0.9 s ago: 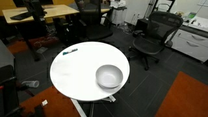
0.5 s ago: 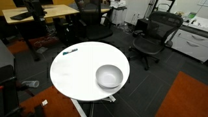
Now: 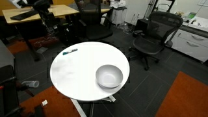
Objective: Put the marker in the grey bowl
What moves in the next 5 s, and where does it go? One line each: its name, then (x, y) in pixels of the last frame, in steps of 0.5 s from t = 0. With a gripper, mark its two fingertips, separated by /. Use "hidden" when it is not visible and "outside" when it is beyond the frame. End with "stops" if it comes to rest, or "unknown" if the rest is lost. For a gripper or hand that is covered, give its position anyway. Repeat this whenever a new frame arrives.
marker with teal cap: (70, 52) (70, 52) (70, 52) (70, 52) (70, 52) (70, 52) (71, 53) (72, 53) (80, 46) (88, 47) (96, 50)
gripper: (57, 31)/(50, 27) (64, 42)/(58, 37) (66, 49)/(61, 43) (68, 50)/(64, 46) (72, 52)/(68, 48) (74, 53)/(70, 49) (75, 53)/(73, 51) (75, 53)/(74, 52) (83, 46)/(83, 45) (96, 42)/(96, 41) (105, 48)/(105, 47)

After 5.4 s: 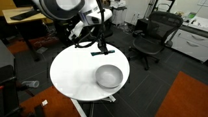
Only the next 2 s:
marker with teal cap: (103, 53) (106, 60) (108, 67) (108, 75) (108, 80)
gripper: (107, 54)/(107, 52) (110, 61)/(110, 59) (112, 69)/(112, 67) (113, 73)/(114, 69) (115, 75)/(116, 64)

